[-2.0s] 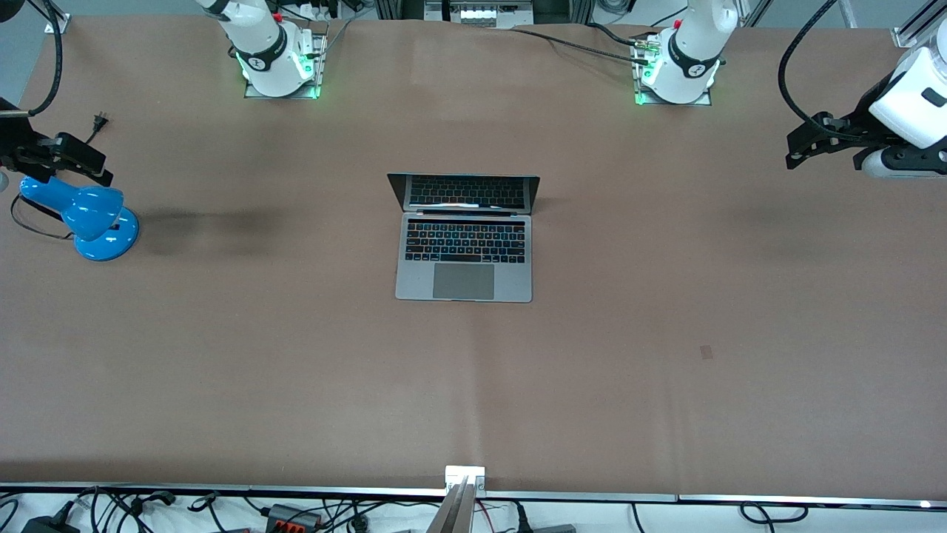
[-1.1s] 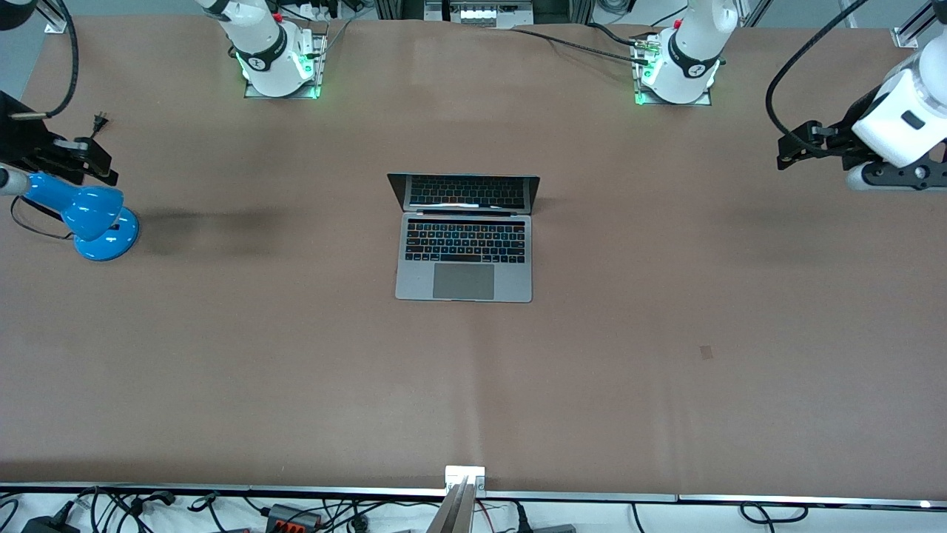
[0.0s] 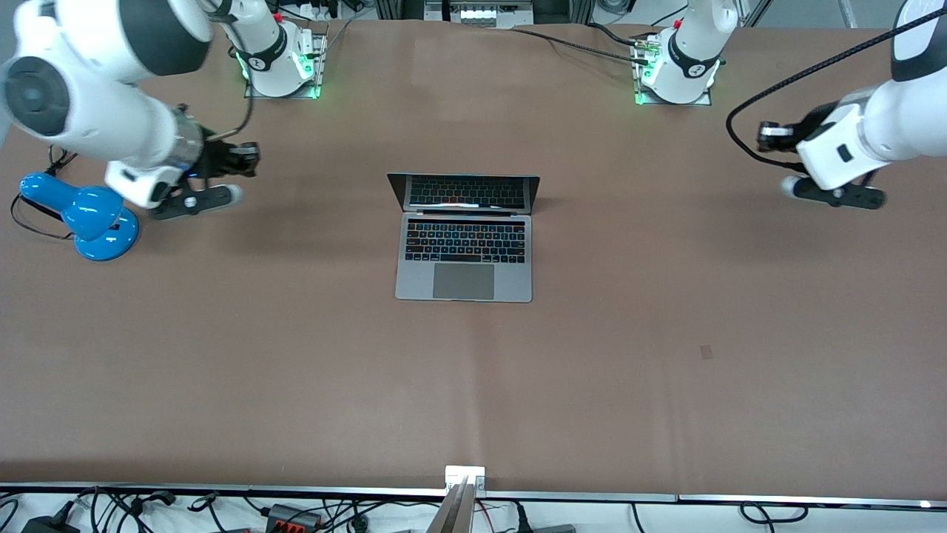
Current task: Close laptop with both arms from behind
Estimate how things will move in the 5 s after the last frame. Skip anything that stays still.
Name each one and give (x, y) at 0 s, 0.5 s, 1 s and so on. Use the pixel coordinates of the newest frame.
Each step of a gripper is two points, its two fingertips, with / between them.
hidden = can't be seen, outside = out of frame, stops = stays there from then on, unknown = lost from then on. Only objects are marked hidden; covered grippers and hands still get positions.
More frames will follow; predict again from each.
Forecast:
silver laptop: (465, 238) (465, 238) (465, 238) (465, 238) (465, 238) (465, 240) (465, 248) (465, 254) stops
robot's left gripper: (759, 146)/(760, 146) (660, 119)/(661, 119) (600, 109)/(601, 110) (569, 113)/(569, 113) (522, 126)/(522, 126) (516, 165)/(516, 165) (519, 177)/(519, 177) (510, 209)/(510, 209) (511, 247)/(511, 247) (511, 275)/(511, 275) (509, 283)/(509, 283)
robot's right gripper: (251, 172)/(252, 171) (336, 145)/(337, 145) (396, 151)/(397, 151) (395, 157)/(396, 157) (393, 164)/(393, 164) (389, 172)/(390, 172) (394, 190)/(394, 190) (398, 215)/(398, 215) (396, 244)/(396, 244) (401, 258)/(401, 258) (404, 265)/(405, 265)

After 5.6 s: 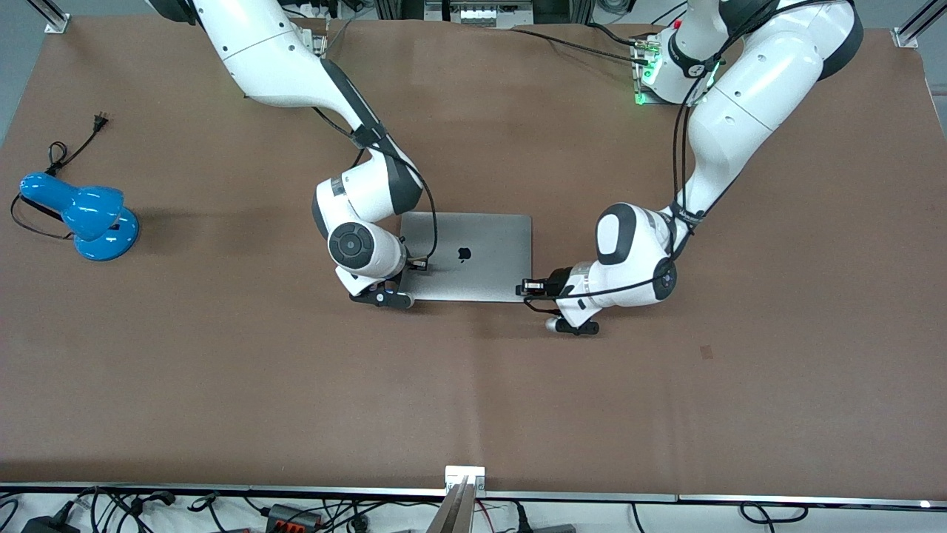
robot's left gripper: (515, 291)/(516, 291) (532, 279)/(532, 279) (580, 255)/(581, 256) (646, 236)/(660, 240) (703, 202)/(754, 207) (742, 196)/(799, 196) (762, 200)/(818, 197) (771, 179)/(829, 178) stops
robot's right gripper: (405, 265)/(406, 265) (401, 270)/(401, 270) (313, 267)/(313, 267) (250, 264)/(278, 269) (128, 247)/(184, 258) (64, 254)/(116, 262) (22, 247)/(81, 253) (33, 226)/(92, 233) (54, 173)/(111, 179) stops

